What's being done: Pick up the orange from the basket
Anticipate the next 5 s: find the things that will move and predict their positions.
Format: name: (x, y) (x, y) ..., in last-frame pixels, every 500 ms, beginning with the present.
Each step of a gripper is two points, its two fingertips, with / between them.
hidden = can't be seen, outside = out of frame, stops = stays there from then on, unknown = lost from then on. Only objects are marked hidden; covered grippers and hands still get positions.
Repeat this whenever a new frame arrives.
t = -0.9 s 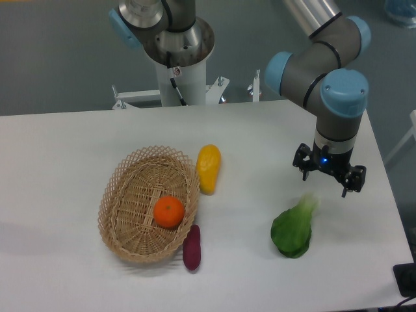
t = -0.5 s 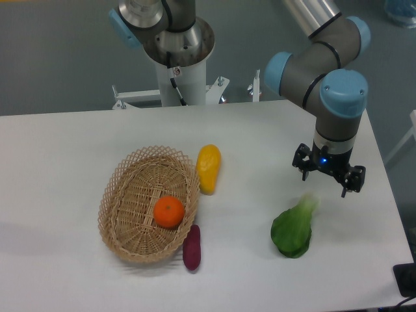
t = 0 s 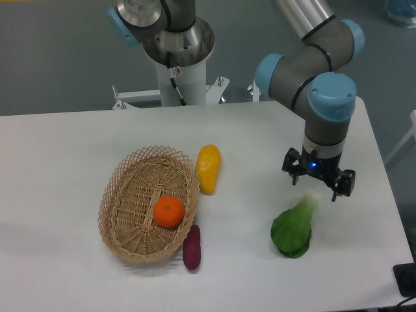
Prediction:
orange: (169, 212) (169, 212) (169, 212) (169, 212) (169, 212) (169, 212) (167, 211) (171, 212) (200, 215) (265, 208) (297, 201)
gripper: (333, 197)/(297, 183) (296, 204)/(261, 190) (230, 214)/(203, 192) (187, 225)/(169, 198) (173, 219)/(160, 191) (172, 225)/(158, 197) (170, 223)/(157, 200) (168, 222)/(156, 205) (198, 227)/(181, 211) (283, 216)/(260, 204) (322, 207)/(298, 196)

